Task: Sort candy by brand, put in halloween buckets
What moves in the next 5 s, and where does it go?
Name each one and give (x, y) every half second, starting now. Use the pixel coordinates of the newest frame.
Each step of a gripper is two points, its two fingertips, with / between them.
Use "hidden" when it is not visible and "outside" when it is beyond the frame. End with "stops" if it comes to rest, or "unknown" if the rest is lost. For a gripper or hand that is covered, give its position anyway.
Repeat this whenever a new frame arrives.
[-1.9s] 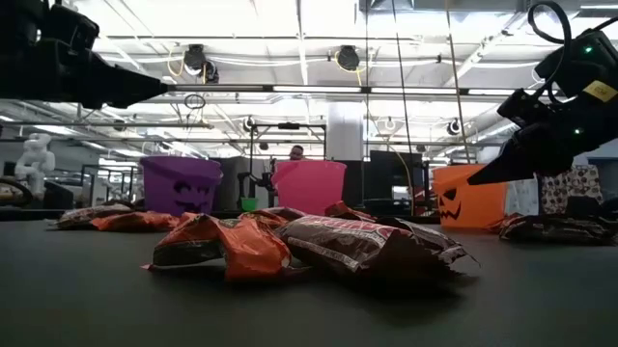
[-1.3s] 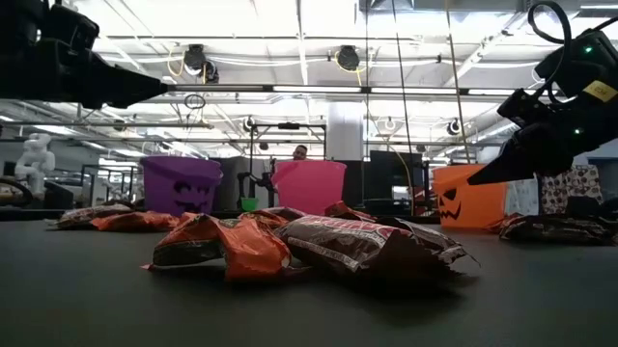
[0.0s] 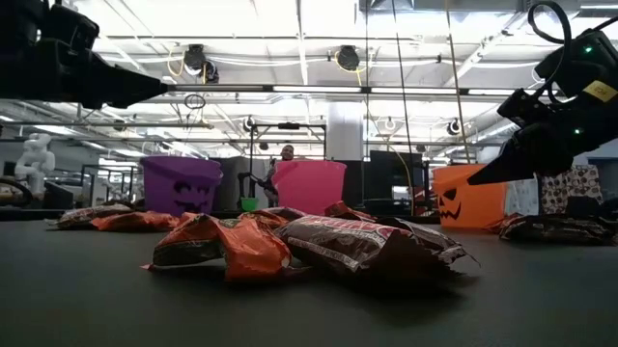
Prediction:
left gripper: (167, 88)/(165, 88) (167, 88)/(165, 88) (167, 88)/(165, 88) (167, 88)/(165, 88) (167, 88)/(165, 88) (167, 88)/(165, 88) (160, 50)/(165, 61) (166, 54)/(171, 68) (207, 56)/(212, 68) (327, 94)/(325, 101) (452, 150)/(443, 153)
right gripper: (467, 180)/(469, 183) (467, 180)/(469, 183) (467, 180)/(469, 183) (467, 179)/(469, 182) (465, 177)/(467, 180) (460, 166)/(462, 169) (448, 109)/(450, 111) (449, 74)/(449, 77) (439, 80)/(439, 84) (434, 91)/(435, 95) (437, 110)/(438, 114)

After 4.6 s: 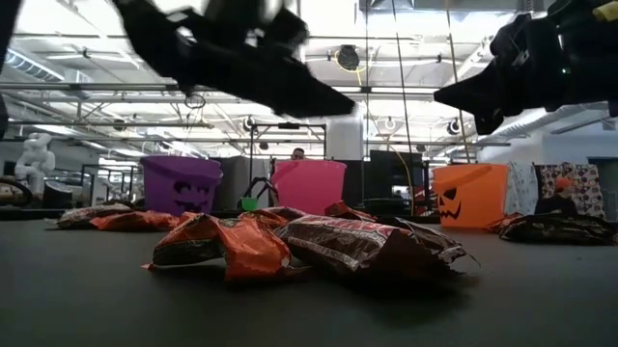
brown Snickers bar: (557, 230) (557, 230) (557, 230) (567, 230) (576, 231) (582, 231) (588, 232) (592, 232) (595, 232) (599, 232) (537, 216)
left gripper: (354, 104)/(351, 110) (476, 162)/(466, 164) (527, 225)/(503, 218) (551, 238)/(525, 230) (569, 237)/(540, 229) (586, 234)/(553, 226) (603, 231)/(565, 223) (600, 235)/(562, 227) (597, 242)/(565, 233) (614, 244)/(589, 236) (529, 225)/(520, 218)
right gripper: (434, 93)/(435, 97) (437, 114)/(438, 118) (437, 117)/(438, 121) (439, 114)/(440, 118) (439, 109)/(440, 113) (438, 106)/(439, 109) (438, 102)/(439, 106) (443, 80)/(444, 84) (449, 61)/(450, 65) stops

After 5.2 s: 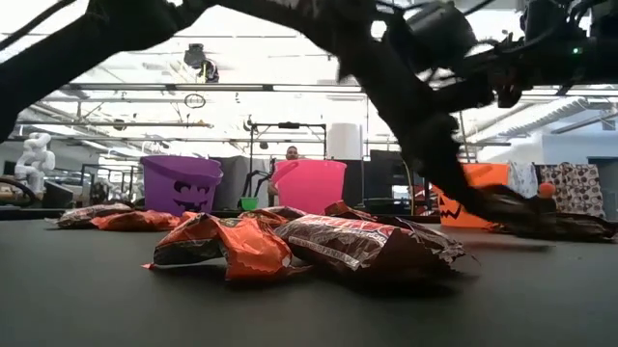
brown Snickers bar: (512, 209) (380, 169) (249, 130) hidden hidden hidden hidden hidden hidden hidden hidden
brown Snickers bar: (94, 216) (94, 216) (94, 216) (94, 216) (94, 216) (94, 216) (94, 216) (94, 216) (94, 216) (112, 199) (143, 170)
left gripper: (495, 218)/(492, 210) (365, 174)/(367, 169) (234, 130)/(241, 127) (177, 119)/(185, 117) (169, 130)/(175, 128) (161, 141)/(166, 138) (144, 161)/(148, 158) (120, 186)/(125, 183) (96, 212)/(101, 208) (104, 204)/(109, 200) (135, 174)/(139, 170)
right gripper: (449, 66)/(450, 69) (449, 67)/(450, 71) (448, 68)/(449, 72) (445, 72)/(446, 75) (440, 77)/(441, 81) (436, 82)/(436, 86) (435, 81)/(435, 85) (436, 75)/(437, 79) (438, 70)/(438, 74) stops

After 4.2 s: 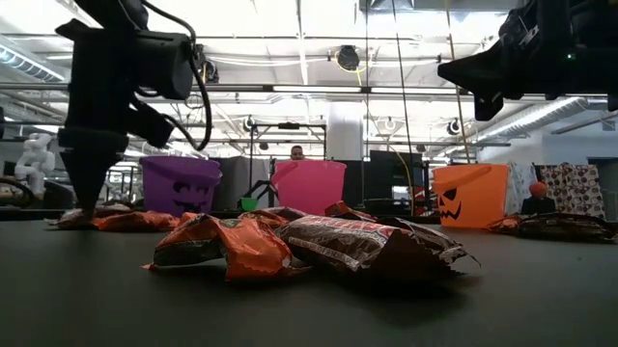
brown Snickers bar: (94, 216) (124, 187) (155, 158) (174, 141) hidden hidden hidden hidden hidden hidden hidden
left gripper: (86, 222)/(92, 218) (116, 192)/(121, 188) (147, 162)/(150, 159) (169, 145)/(172, 141) (177, 146)/(184, 142) (186, 146)/(195, 143) (119, 163)/(125, 157) (34, 184)/(36, 173) (0, 220)/(0, 207) (0, 239)/(0, 227) (0, 243)/(8, 236)
right gripper: (438, 67)/(438, 72) (438, 67)/(438, 72) (438, 67)/(438, 72) (438, 67)/(438, 72) (438, 66)/(438, 71) (437, 65)/(438, 70) (440, 59)/(441, 64) (444, 52)/(444, 57) (445, 44)/(445, 50) stops

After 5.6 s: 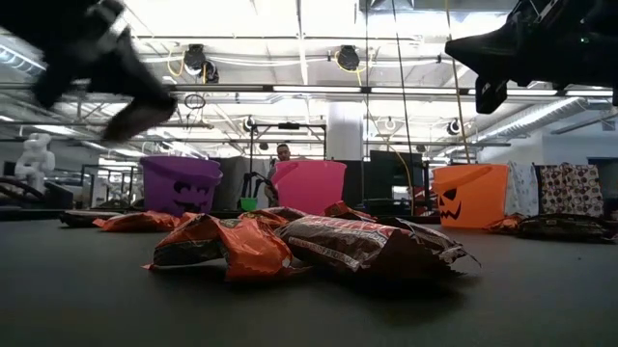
brown Snickers bar: (136, 120) (166, 104) (179, 131) hidden hidden hidden hidden hidden hidden hidden hidden
left gripper: (151, 118)/(167, 111) (161, 109)/(176, 102) (181, 132)/(190, 128) (189, 142)/(194, 140) (218, 120)/(222, 122) (267, 81)/(270, 91) (318, 60)/(322, 75) (384, 111)/(384, 121) (412, 153)/(413, 158) (382, 183)/(391, 183) (352, 213)/(369, 207)

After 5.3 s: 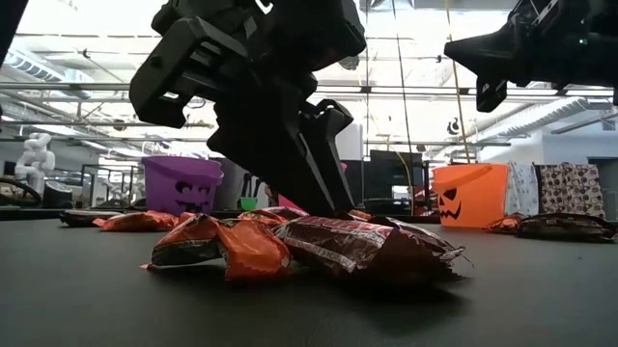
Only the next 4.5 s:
brown Snickers bar: (405, 242) (406, 236) (390, 158) (259, 110) (188, 141) hidden hidden hidden hidden hidden
orange Reese's candy: (219, 248) (202, 249) stops
left gripper: (334, 231)/(356, 222) (330, 238)/(349, 231) (342, 180)/(351, 171) (238, 107)/(242, 103) (170, 139)/(175, 136) (174, 137)/(178, 133) (247, 137)/(252, 132) (267, 112)/(271, 107) (279, 134)/(284, 129) (282, 199)/(290, 194)
right gripper: (444, 46)/(444, 52) (444, 46)/(444, 52) (444, 46)/(444, 52) (444, 46)/(444, 52) (444, 47)/(444, 53) (444, 48)/(444, 54) (443, 52)/(444, 58) (443, 64)/(444, 70) stops

